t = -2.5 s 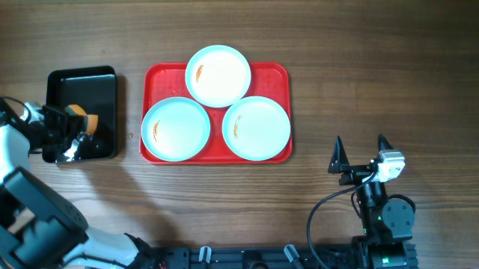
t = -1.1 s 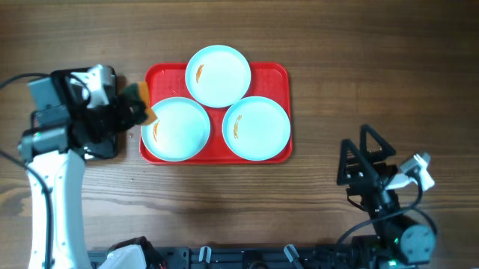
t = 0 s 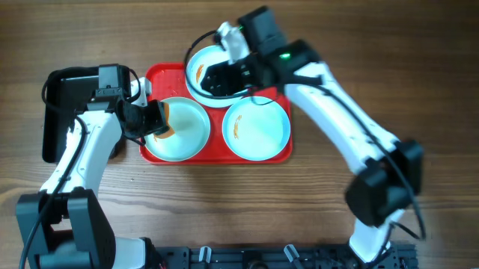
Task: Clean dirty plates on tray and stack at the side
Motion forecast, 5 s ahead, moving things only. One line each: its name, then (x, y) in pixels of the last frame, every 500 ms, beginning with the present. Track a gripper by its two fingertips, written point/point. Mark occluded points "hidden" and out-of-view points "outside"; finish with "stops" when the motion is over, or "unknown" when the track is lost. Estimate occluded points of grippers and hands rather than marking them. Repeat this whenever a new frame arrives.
orange and green sponge: (162, 121) (162, 121) (162, 121) (162, 121) (166, 121) (174, 123) (173, 125) (165, 124) (161, 122) (158, 124) (156, 131)
robot's left gripper: (164, 121)/(164, 121) (164, 121)/(164, 121) (164, 122)/(164, 122) (164, 122)/(164, 122) (170, 122)/(170, 122) (177, 127)/(177, 127) (182, 125)/(182, 125) (149, 128)/(149, 128) (140, 125)/(140, 125) (171, 125)/(171, 125) (160, 137)/(160, 137)
robot's right gripper: (202, 86)/(222, 79) (199, 108)/(208, 106) (206, 118)/(213, 117) (208, 120)/(211, 119) (210, 121)/(211, 121) (209, 122)/(210, 122) (210, 121)/(211, 121) (207, 122)/(207, 122) stops

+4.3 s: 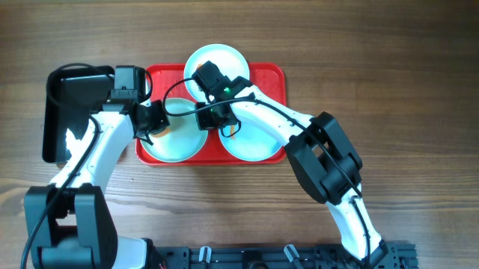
orange and green sponge: (159, 121) (157, 128) (151, 132) (138, 123) (137, 124) (135, 125) (135, 126) (135, 126) (135, 126) (124, 122) (106, 116)
light blue plate: (174, 130) (174, 130) (175, 130) (177, 124) (179, 98) (180, 72) (183, 53) (203, 65) (270, 66) (311, 68) (315, 75)
robot's left gripper: (160, 121)/(160, 120) (172, 133)/(172, 133) (143, 131)/(143, 131) (127, 121)/(127, 121) (122, 126)/(122, 126) (130, 126)/(130, 126) (132, 126)/(132, 126) (131, 125)/(132, 125) (131, 124)/(132, 124) (132, 124)/(132, 124) (126, 108)/(126, 108)
robot's right gripper: (206, 124)/(206, 124) (206, 124)/(206, 124) (206, 124)/(206, 124) (209, 109)/(209, 109) (238, 55)/(238, 54) (206, 49)/(206, 49) (210, 46)/(211, 46) (222, 72)/(223, 72) (323, 62)/(324, 62) (347, 81)/(348, 82) (318, 71)/(342, 84)

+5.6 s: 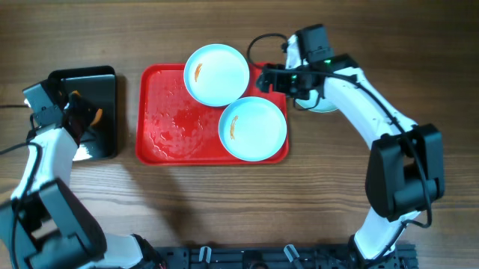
orange and green sponge: (85, 109) (81, 109) (89, 114) (81, 109) (79, 103) (78, 96) (88, 98) (89, 99) (91, 100) (99, 98) (107, 96)
light blue plate: (217, 75) (217, 75) (217, 75) (217, 75) (217, 75) (217, 75) (217, 75) (217, 75) (217, 75) (205, 85) (193, 96)
robot's left gripper: (86, 109)/(86, 109) (84, 108)/(84, 108) (96, 118)/(96, 117) (81, 104)/(81, 104) (92, 127)/(92, 127) (84, 115)/(84, 115) (89, 99)/(89, 99) (91, 101)/(91, 101) stops
robot's right gripper: (255, 84)/(283, 89) (234, 96)/(263, 97) (234, 96)/(263, 97) (233, 93)/(262, 93) (233, 92)/(262, 92) (233, 83)/(262, 84) (238, 83)/(267, 82) (234, 74)/(261, 72) (240, 72)/(259, 72) (244, 78)/(249, 78) (231, 81)/(232, 81)

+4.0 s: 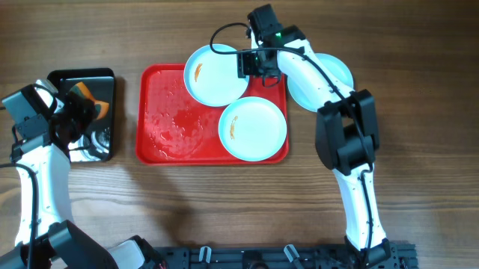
orange and green sponge: (91, 100) (99, 98) (107, 96) (115, 94) (133, 102) (153, 113) (173, 126) (166, 128) (158, 130) (154, 123) (160, 126)
light blue plate: (217, 75) (205, 85) (193, 96) (180, 107) (179, 126) (180, 130) stops
robot's left gripper: (92, 102)/(92, 102) (92, 102)/(92, 102) (94, 103)/(94, 103) (116, 95)/(116, 95) (130, 102)/(130, 102) (162, 111)/(162, 111) (176, 127)/(176, 127) (177, 132)/(178, 132) (154, 133)/(154, 132) (154, 122)/(154, 122) (170, 131)/(170, 130)
robot's right gripper: (240, 72)/(259, 72) (244, 78)/(249, 78) (231, 81)/(232, 81) (212, 107)/(212, 107) (211, 124)/(212, 124) stops

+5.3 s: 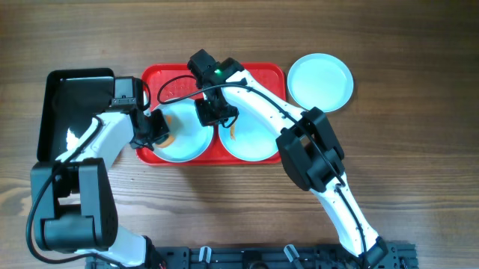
orange and green sponge: (163, 129) (154, 126) (144, 123) (148, 125) (148, 125) (149, 123) (156, 116) (166, 120) (174, 125) (165, 118) (157, 110)
light blue plate: (180, 130) (187, 112) (194, 93) (200, 55) (205, 51) (188, 87) (186, 113) (183, 121) (184, 124) (184, 126) (183, 127)
robot's left gripper: (161, 133)/(161, 133) (137, 125)/(137, 125) (139, 124)/(139, 124) (146, 125)/(146, 125) (146, 125)/(146, 125) (150, 122)/(150, 121) (155, 115)/(155, 115) (170, 121)/(170, 121) (175, 127)/(175, 127) (157, 126)/(157, 126) (146, 104)/(146, 104)
robot's right gripper: (211, 123)/(211, 123) (210, 122)/(210, 122) (224, 84)/(224, 84) (230, 34)/(230, 34) (219, 33)/(220, 33) (215, 67)/(215, 67) (214, 105)/(214, 105) (213, 111)/(213, 111) (216, 116)/(216, 116) stops

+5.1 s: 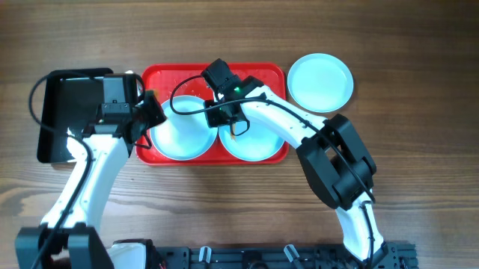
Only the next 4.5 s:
orange and green sponge: (154, 108) (158, 119) (161, 130) (149, 121) (150, 118) (153, 117) stops
light blue plate: (183, 128) (184, 127) (184, 126) (191, 88) (205, 65) (221, 45) (256, 46) (305, 60) (317, 71) (320, 81)
robot's left gripper: (154, 109)/(154, 109) (175, 128)/(175, 128) (158, 133)/(158, 133) (142, 119)/(142, 119) (148, 122)/(149, 122) (154, 117)/(154, 117) stops
robot's right gripper: (216, 118)/(216, 118) (214, 117)/(215, 117) (217, 116)/(217, 116) (223, 80)/(223, 80) (232, 21)/(232, 21) (228, 16)/(228, 16) (285, 40)/(286, 40) (342, 56)/(343, 56) (357, 83)/(361, 86) (315, 79)/(329, 85)

